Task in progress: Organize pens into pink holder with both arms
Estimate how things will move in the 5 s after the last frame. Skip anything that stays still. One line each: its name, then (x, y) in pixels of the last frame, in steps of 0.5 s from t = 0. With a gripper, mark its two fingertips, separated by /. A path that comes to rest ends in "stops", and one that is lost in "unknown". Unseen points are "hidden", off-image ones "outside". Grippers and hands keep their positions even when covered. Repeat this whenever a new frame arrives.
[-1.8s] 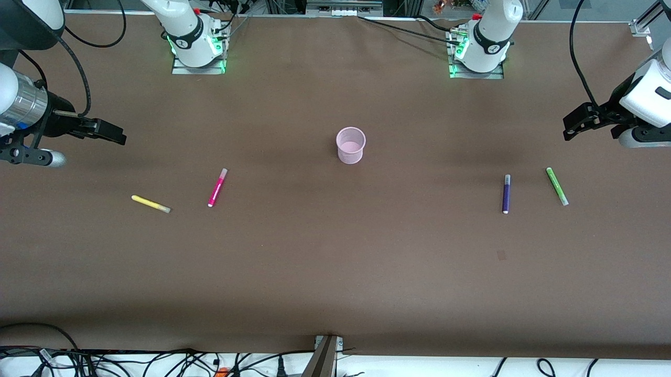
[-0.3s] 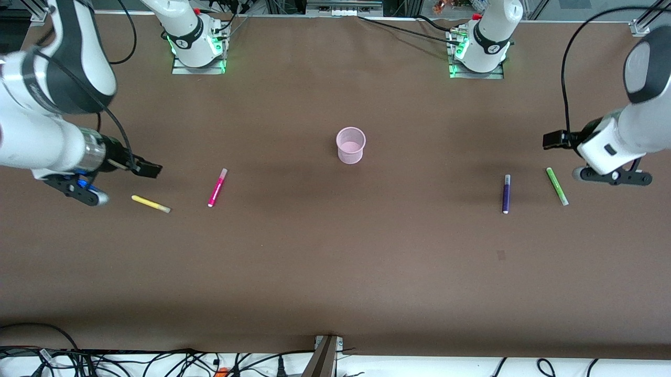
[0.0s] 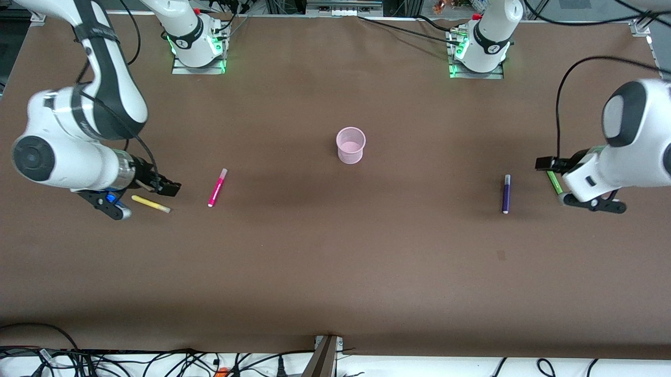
purple pen: (506, 194) (506, 194) (506, 194) (506, 194) (506, 194) (505, 193) (492, 188) (436, 170) (381, 153) (345, 141) (342, 141)
robot's left gripper: (538, 168)/(573, 173) (515, 185)/(546, 191) (504, 201)/(532, 207) (496, 204)/(519, 209) (501, 205)/(509, 207) (501, 206)/(506, 207) (485, 199)/(491, 202) (412, 161)/(415, 165) (350, 129)/(351, 136) (336, 141)/(337, 147) (332, 139)/(332, 145)
robot's right gripper: (153, 169)/(178, 187) (180, 175)/(200, 194) (195, 180)/(213, 199) (203, 184)/(220, 203) (204, 187)/(221, 206) (207, 189)/(224, 208) (215, 189)/(232, 207) (217, 186)/(235, 204) (208, 179)/(226, 196) (207, 181)/(223, 194) (214, 188)/(218, 190)

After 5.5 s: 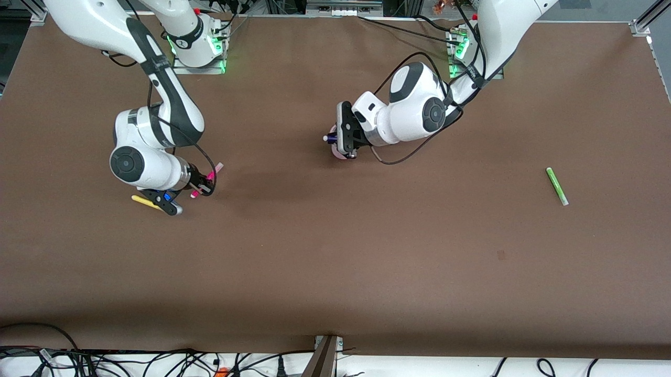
pink pen: (207, 180) (213, 179) (214, 179) (216, 179) (244, 169) (286, 153) (325, 136) (333, 133) (335, 134) (336, 135) (340, 139)
robot's left gripper: (330, 136)/(330, 142) (324, 123)/(325, 129) (320, 125)/(321, 130) (321, 119)/(323, 140) (343, 86)/(352, 119) (422, 106)/(446, 130) (528, 141)/(567, 156) (569, 146)/(616, 155) (572, 143)/(618, 146) (572, 133)/(618, 135) (565, 134)/(611, 137)
robot's right gripper: (205, 180)/(209, 183) (211, 178)/(214, 182) (214, 178)/(217, 182) (214, 178)/(217, 182) (241, 170)/(244, 175) (283, 152)/(286, 156) (322, 135)/(325, 139) (329, 132)/(332, 135) (332, 131)/(336, 134) (330, 135)/(333, 138) (333, 136)/(337, 140)

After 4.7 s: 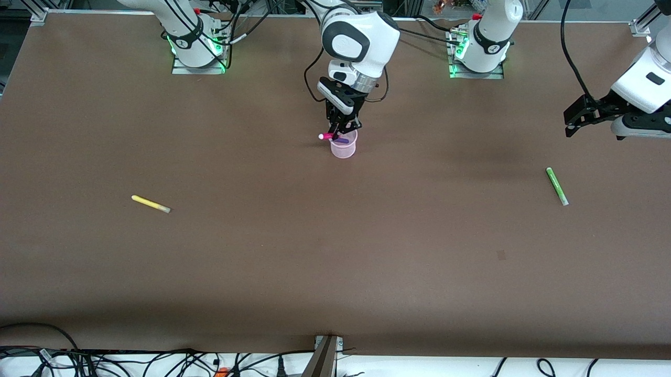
robot's left gripper: (568, 133)/(614, 136) (568, 134)/(614, 137) (576, 136)/(623, 138) (577, 134)/(623, 136) (575, 129)/(621, 131) (563, 126)/(609, 130) (547, 126)/(594, 131) (554, 129)/(600, 134) stops
robot's right gripper: (331, 135)/(335, 138) (331, 134)/(340, 142) (326, 131)/(343, 150) (281, 139)/(302, 160) (206, 150)/(238, 169) (149, 164)/(187, 168) (130, 167)/(167, 166) (119, 168)/(154, 168) (106, 169)/(140, 169) (106, 164)/(140, 166) (105, 155)/(139, 161)

